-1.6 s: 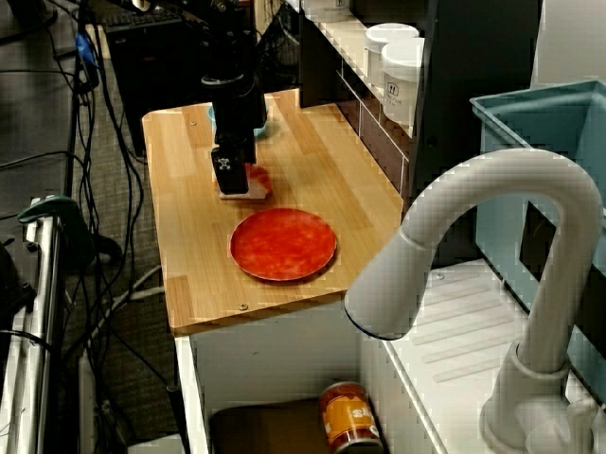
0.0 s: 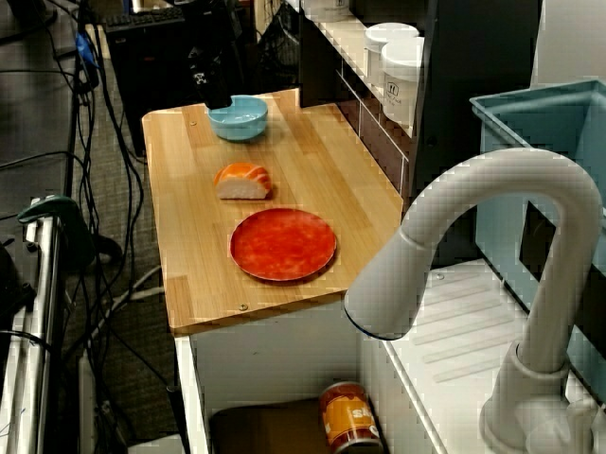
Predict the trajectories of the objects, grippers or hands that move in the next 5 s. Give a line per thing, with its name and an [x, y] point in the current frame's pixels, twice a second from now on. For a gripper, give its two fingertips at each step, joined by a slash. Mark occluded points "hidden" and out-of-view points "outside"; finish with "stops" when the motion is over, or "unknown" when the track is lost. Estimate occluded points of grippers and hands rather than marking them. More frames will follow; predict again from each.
light blue bowl: [238, 118] [238, 118] [238, 118] [236, 118] [228, 116] [236, 122] [244, 124] [252, 133] [249, 151] [255, 174] [259, 184]
black robot gripper: [219, 107]/[227, 87] [215, 119]/[225, 99] [211, 132]/[223, 111] [211, 140]/[222, 121] [215, 131]/[219, 125] [221, 135]/[225, 129] [223, 136]/[228, 131] [219, 143]/[227, 140] [208, 159]/[218, 158] [214, 180]/[224, 180] [222, 189]/[231, 189]

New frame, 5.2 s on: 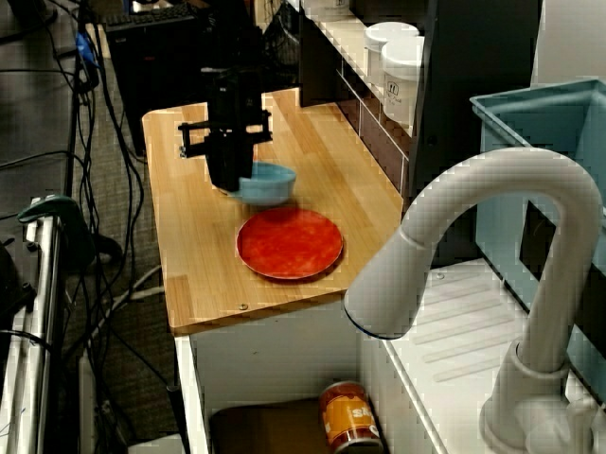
light blue bowl: [259, 184] [255, 139] [245, 111] [236, 110] [235, 115] stops
toy salmon sushi: [235, 174] [233, 166] [233, 165] [233, 165] [233, 165] [233, 165] [233, 165] [233, 165] [233, 165] [249, 172] [253, 193]
black robot gripper: [223, 188]/[232, 188] [220, 141]/[230, 141] [217, 116]/[226, 114] [211, 118]/[219, 114] [205, 118]/[223, 111] [198, 114]/[229, 104] [188, 117]/[226, 107] [179, 133]/[219, 124] [188, 153]/[227, 142] [218, 171]/[255, 153] [224, 195]/[263, 175]

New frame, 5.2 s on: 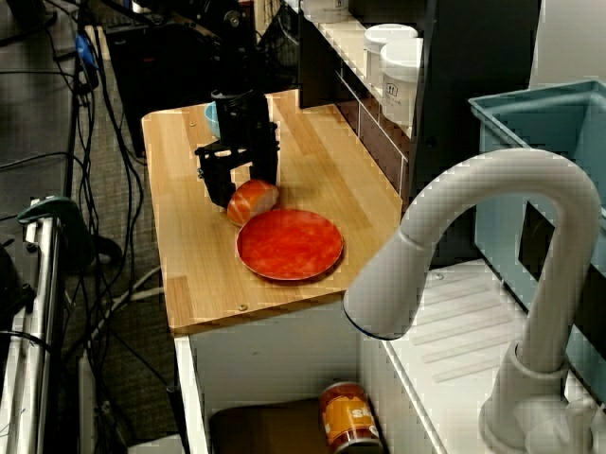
black robot gripper: [223, 205]/[264, 185] [218, 188]/[256, 174] [213, 165]/[253, 155] [231, 156]/[248, 145] [249, 146]/[244, 135] [262, 154]/[239, 144] [270, 170]/[243, 162] [280, 177]/[252, 167] [267, 189]/[241, 178] [265, 210]/[237, 194] [261, 219]/[238, 199]

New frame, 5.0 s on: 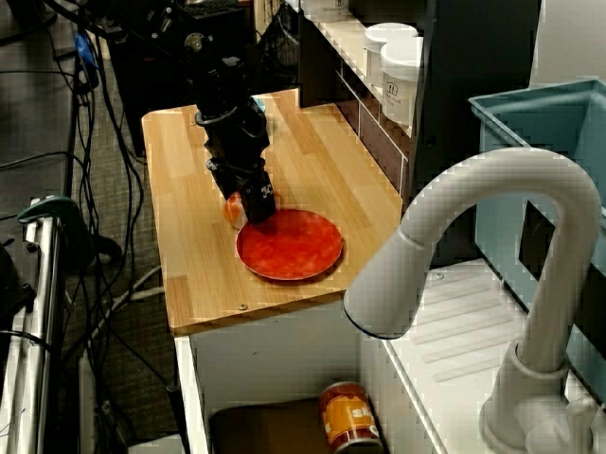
toy salmon sushi: [250, 205] [252, 170] [257, 131] [260, 127] [264, 134] [266, 142] [263, 153] [262, 158] [263, 157] [266, 156] [264, 152]
black robot gripper: [261, 219]/[238, 199] [258, 183]/[243, 164] [257, 145]/[250, 125] [255, 141]/[255, 121] [256, 149]/[261, 127] [257, 155]/[265, 133] [255, 160]/[266, 139] stops

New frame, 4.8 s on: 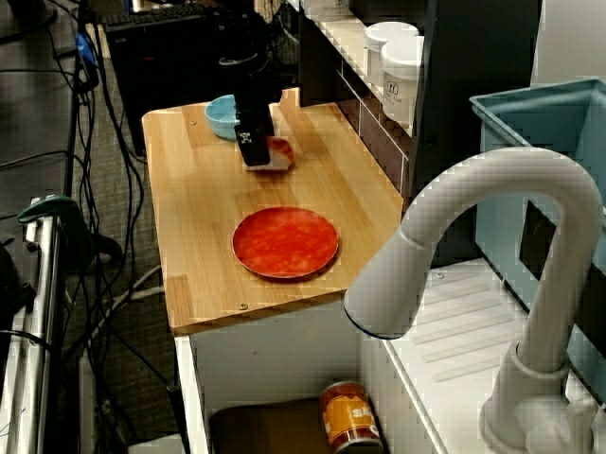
toy salmon sushi: [267, 154] [259, 149] [255, 146] [251, 162] [257, 208] [268, 233] [271, 237] stops
black robot gripper: [257, 165]/[263, 140] [247, 159]/[259, 138] [239, 154]/[257, 134] [232, 173]/[255, 150] [236, 220]/[262, 193] [233, 237]/[263, 206] [226, 207]/[256, 179] [220, 153]/[244, 128] [210, 133]/[233, 111] [208, 131]/[228, 109] [213, 142]/[229, 117]

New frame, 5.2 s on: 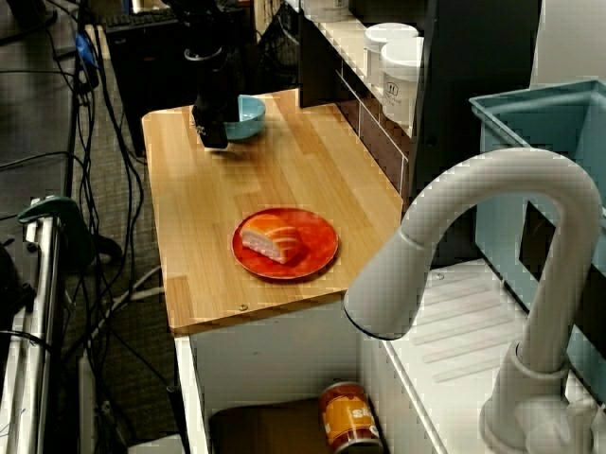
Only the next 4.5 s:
light blue bowl: [236, 117] [224, 134] [218, 159] [217, 172] [219, 177] [219, 177] [220, 176] [224, 174] [227, 173] [230, 171]
black robot gripper: [215, 147]/[229, 121] [209, 157]/[217, 142] [198, 185]/[207, 174] [194, 198]/[207, 185] [194, 200]/[214, 183] [198, 175]/[221, 154] [205, 161]/[229, 137] [218, 161]/[239, 138] [230, 162]/[250, 139] [241, 162]/[258, 139]

